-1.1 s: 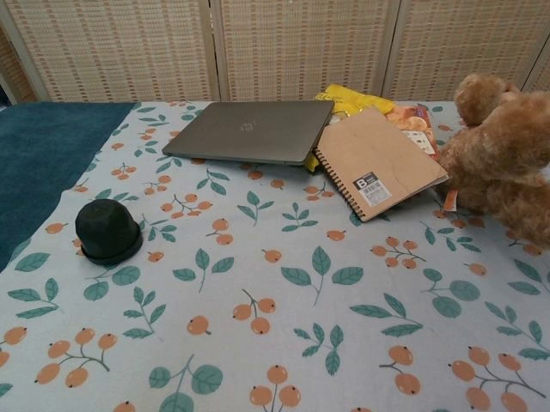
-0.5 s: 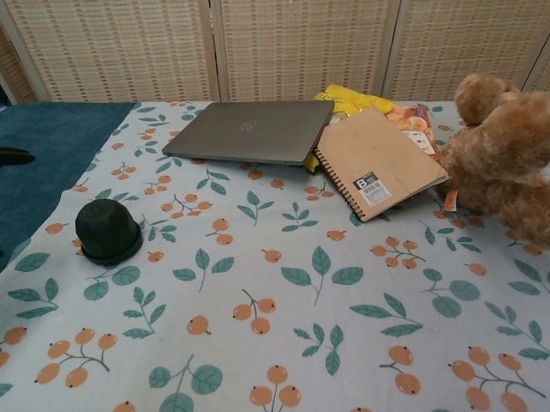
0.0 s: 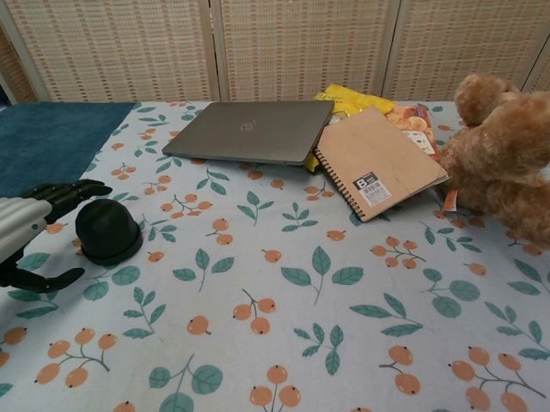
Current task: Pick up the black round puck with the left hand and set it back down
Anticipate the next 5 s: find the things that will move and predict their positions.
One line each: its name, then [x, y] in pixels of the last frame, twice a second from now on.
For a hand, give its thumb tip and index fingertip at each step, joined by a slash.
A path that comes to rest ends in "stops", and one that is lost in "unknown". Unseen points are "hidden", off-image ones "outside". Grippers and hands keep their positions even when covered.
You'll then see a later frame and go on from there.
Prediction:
black dice cup: [107, 228] [107, 228] [108, 227] [106, 220] [100, 205] [90, 159] [76, 136] [68, 115] [78, 155] [47, 168] [82, 196]
black round dice tray: [112, 242] [112, 241] [113, 240] [112, 233] [108, 219] [101, 169] [82, 130] [70, 104] [83, 167] [53, 182] [88, 209]
left robot hand: [82, 271]/[111, 191] [97, 268]/[125, 189] [105, 270]/[134, 194] [104, 255]/[129, 183] [98, 239]/[120, 173] [90, 189]/[97, 132] [75, 129]/[73, 143] [60, 102]/[79, 124] [71, 175]/[96, 131] [42, 199]/[76, 137] [80, 227]/[110, 163]

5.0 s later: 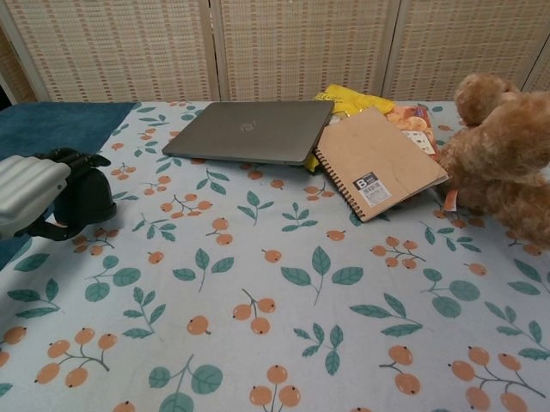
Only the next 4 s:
black dice cup: [82, 196] [90, 212] [96, 222] [90, 225] [89, 225] [84, 208] [75, 181] [50, 221] [49, 215]
black round dice tray: [88, 209] [94, 224] [99, 233] [96, 238] [95, 239] [99, 238] [105, 238] stops
left robot hand: [80, 227]/[110, 163] [89, 247]/[123, 180] [100, 266]/[136, 194] [79, 251]/[121, 174] [77, 249]/[113, 198] [71, 231]/[104, 185] [61, 202]/[92, 154] [30, 239]/[70, 196] [23, 226]/[75, 152]

